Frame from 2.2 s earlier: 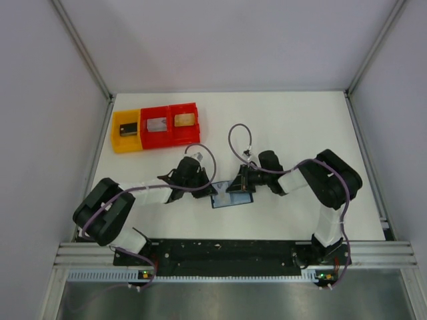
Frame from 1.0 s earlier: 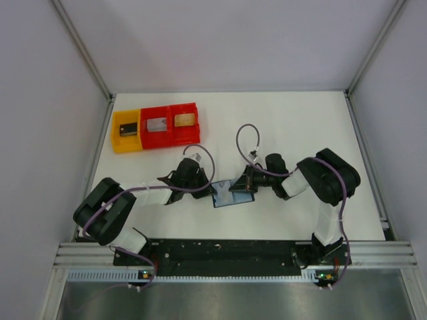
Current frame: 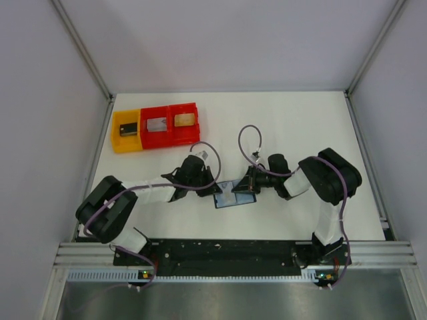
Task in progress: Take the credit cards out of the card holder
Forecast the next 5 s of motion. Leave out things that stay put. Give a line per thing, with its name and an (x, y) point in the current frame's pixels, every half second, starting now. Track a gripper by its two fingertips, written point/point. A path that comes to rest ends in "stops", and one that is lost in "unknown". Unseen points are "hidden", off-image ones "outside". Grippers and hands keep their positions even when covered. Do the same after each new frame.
silver credit card: (228, 193) (228, 192) (229, 191) (231, 191) (231, 191) (232, 191) (237, 189) (245, 180) (245, 168) (241, 166) (237, 169)
robot's left gripper: (222, 191)/(222, 191) (222, 193)/(222, 193) (221, 193)/(221, 193) (221, 193)/(221, 193) (221, 193)/(221, 193) (221, 193)/(221, 193) (220, 194)/(220, 194) (214, 188)/(219, 186) (231, 176)/(240, 174) (239, 172)/(239, 172) (229, 175)/(229, 175)
robot's right gripper: (232, 190)/(232, 190) (232, 188)/(232, 189) (233, 187)/(233, 187) (236, 187)/(236, 187) (234, 184)/(235, 185) (233, 185)/(233, 185) (244, 183)/(244, 183) (250, 173)/(250, 173) (251, 161)/(251, 161) (250, 160)/(250, 160) (246, 154)/(253, 149)

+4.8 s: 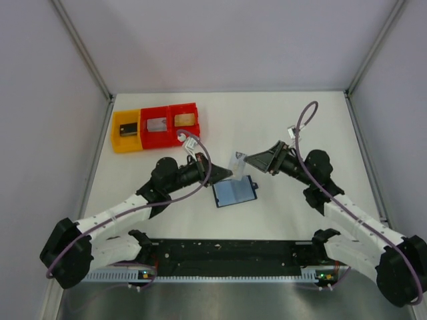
silver credit card: (237, 166) (237, 175) (233, 185) (231, 189) (227, 167) (225, 151) (222, 148) (210, 143) (187, 134) (159, 122) (153, 113)
robot's left gripper: (232, 172)/(232, 172) (227, 179)/(227, 179) (224, 191)/(224, 191) (223, 191)/(223, 191) (203, 163)/(215, 172) (211, 160)/(218, 161) (216, 152)/(219, 152) (218, 150)/(218, 150) (183, 135)/(183, 135) (157, 122)/(157, 122) (153, 113)/(153, 113)
robot's right gripper: (245, 157)/(250, 158) (250, 169)/(256, 158) (242, 183)/(242, 172) (235, 185)/(235, 185) (233, 162)/(233, 162) (234, 148)/(234, 148) (233, 145)/(233, 145) (230, 148)/(230, 148) (243, 155)/(252, 156) (253, 162)/(272, 162) (264, 157)/(285, 158)

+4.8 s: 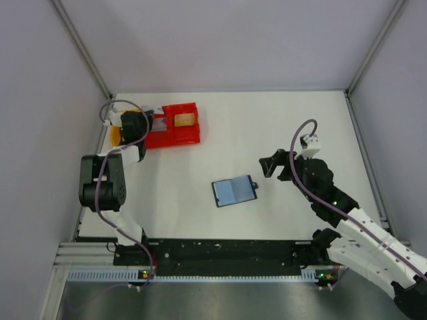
silver credit card: (152, 112) (155, 116) (157, 120) (159, 122) stops
robot's left gripper: (152, 111)/(152, 111) (156, 114)/(156, 114) (158, 114)/(158, 114) (157, 125)/(161, 111) (179, 137)/(188, 126) (219, 177)/(228, 175) (222, 195)/(225, 195) (221, 199)/(223, 199) (221, 200)/(222, 199) (222, 200)/(223, 200) (211, 201)/(215, 200)
robot's right gripper: (261, 159)/(282, 159) (265, 157)/(286, 158) (265, 157)/(286, 158) (263, 160)/(283, 160) (249, 168)/(266, 165) (239, 178)/(252, 176) (241, 182)/(250, 182) (240, 184)/(249, 183) (240, 184)/(248, 183) (226, 188)/(233, 186) (221, 183)/(228, 181)

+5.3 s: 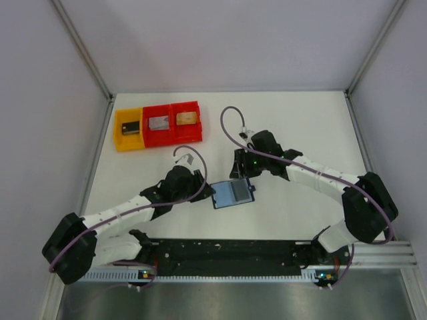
black credit card: (241, 190) (241, 190) (241, 190) (241, 190) (241, 190) (241, 190) (241, 190) (239, 190) (234, 191) (224, 195) (223, 195)
robot's left gripper: (210, 193)/(215, 191) (222, 191)/(225, 191) (221, 197)/(223, 196) (222, 197)/(223, 197) (222, 197)/(223, 197) (222, 197)/(223, 197) (222, 198)/(224, 197) (222, 198)/(224, 197) (221, 198)/(222, 198) (213, 199)/(214, 199) (218, 193)/(220, 192)
robot's right gripper: (231, 176)/(238, 174) (238, 180)/(246, 178) (238, 184)/(246, 182) (238, 184)/(246, 183) (239, 182)/(246, 181) (238, 184)/(245, 183) (239, 185)/(246, 184) (237, 187)/(243, 186) (224, 190)/(230, 188) (221, 189)/(227, 188) (226, 188)/(231, 188)

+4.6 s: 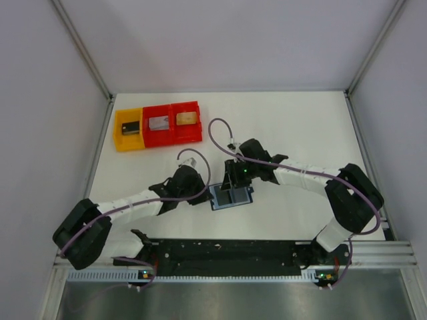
black credit card: (223, 195) (223, 195) (223, 195) (223, 195) (225, 195) (228, 194) (231, 193) (239, 184) (235, 179) (229, 177) (227, 176)
robot's left gripper: (212, 198)/(213, 197) (220, 193)/(221, 192) (218, 199)/(218, 199) (219, 200)/(219, 200) (219, 200)/(219, 200) (219, 200)/(219, 200) (218, 200)/(218, 200) (212, 195)/(219, 193) (220, 178)/(228, 178) (225, 180)/(228, 180) (227, 180)/(227, 180)
robot's right gripper: (222, 189)/(228, 188) (226, 188)/(231, 188) (227, 191)/(231, 191) (229, 193)/(230, 193) (232, 192)/(232, 192) (232, 190)/(233, 191) (234, 189)/(234, 189) (242, 178)/(242, 178) (236, 175)/(236, 175) (232, 173)/(232, 173) (232, 172)/(232, 172)

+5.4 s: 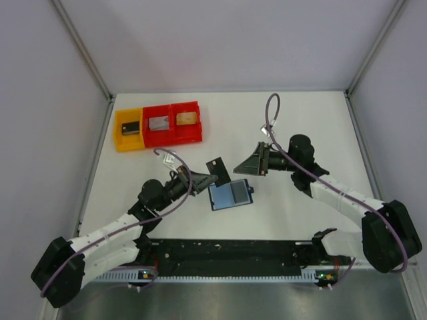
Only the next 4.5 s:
black credit card: (218, 172) (162, 149) (131, 138) (126, 118) (127, 117) (128, 120) (130, 123) stops
robot's left gripper: (217, 175)/(217, 175) (163, 151)/(163, 151) (133, 141)/(133, 141) (128, 119)/(128, 119) (128, 117)/(128, 117) (132, 119)/(132, 119) (135, 129)/(134, 120) (147, 119)/(149, 109) (205, 167)/(213, 164) (222, 187)/(227, 187)
robot's right gripper: (234, 170)/(236, 170) (242, 173)/(252, 170) (246, 176)/(259, 171) (247, 177)/(260, 171) (248, 177)/(261, 171) (248, 177)/(262, 172) (249, 177)/(262, 172) (248, 178)/(261, 174) (239, 180)/(252, 176) (239, 182)/(247, 181)

